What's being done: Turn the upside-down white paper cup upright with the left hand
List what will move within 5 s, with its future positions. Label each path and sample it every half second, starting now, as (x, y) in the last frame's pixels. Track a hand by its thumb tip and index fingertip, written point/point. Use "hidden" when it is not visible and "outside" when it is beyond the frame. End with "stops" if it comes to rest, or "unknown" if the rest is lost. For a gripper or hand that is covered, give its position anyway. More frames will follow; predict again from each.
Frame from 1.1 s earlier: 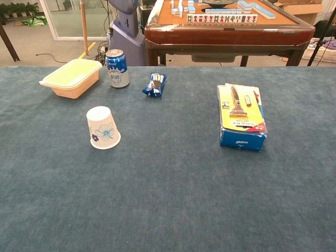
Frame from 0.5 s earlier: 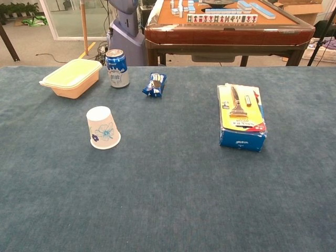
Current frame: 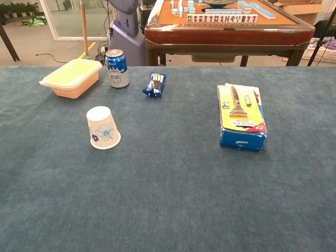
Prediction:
white paper cup with floral print: (103, 128) (103, 128) (103, 128) (103, 128) (104, 127) (105, 122) (101, 118) (86, 122) (77, 121) stops
left robot hand: outside (43, 110)/(70, 78) (78, 122)/(101, 96) (89, 128)/(108, 107) (93, 126)/(108, 108) (94, 121)/(105, 104) (88, 118)/(98, 99) (70, 127)/(87, 101) (61, 123)/(83, 96) (66, 122)/(89, 97) (74, 126)/(92, 105)

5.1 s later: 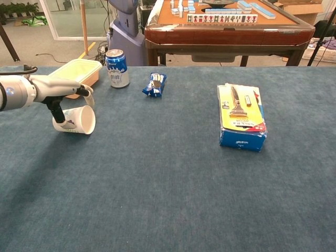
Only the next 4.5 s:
white paper cup with floral print: (75, 120) (75, 120) (77, 116) (81, 111) (84, 114) (72, 119) (66, 120) stops
left robot hand: (75, 127)/(92, 107) (77, 127)/(92, 110) (80, 122)/(91, 106) (83, 113)/(91, 99) (83, 113)/(90, 99) (72, 121)/(79, 95) (54, 109)/(66, 77) (10, 84)/(17, 55) outside outside

